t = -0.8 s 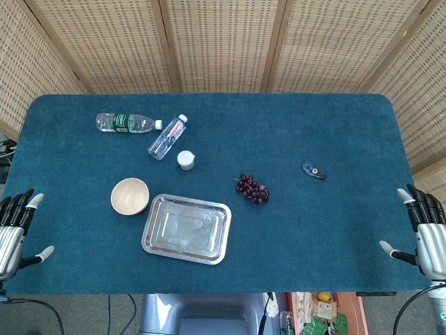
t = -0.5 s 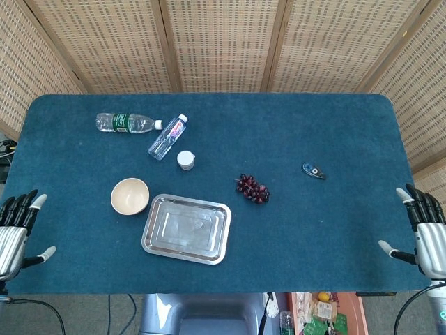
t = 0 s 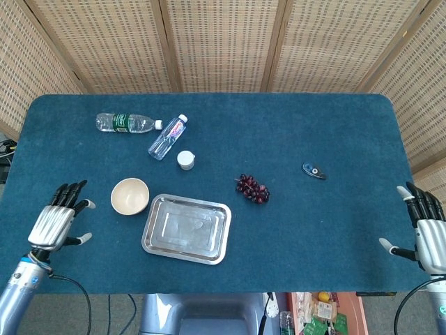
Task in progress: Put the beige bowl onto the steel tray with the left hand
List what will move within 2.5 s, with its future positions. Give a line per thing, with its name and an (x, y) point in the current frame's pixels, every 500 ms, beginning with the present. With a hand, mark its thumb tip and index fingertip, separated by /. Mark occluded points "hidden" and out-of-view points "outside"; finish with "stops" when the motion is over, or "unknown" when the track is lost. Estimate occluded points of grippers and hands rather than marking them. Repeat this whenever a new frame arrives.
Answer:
beige bowl: (130, 196) (130, 196) (129, 194) (134, 191) (160, 206) (176, 224)
left robot hand: (91, 235)/(94, 207) (114, 224)/(118, 205) (120, 216)/(122, 207) (126, 210)/(127, 205) (147, 224)/(148, 218) (161, 244)/(168, 229)

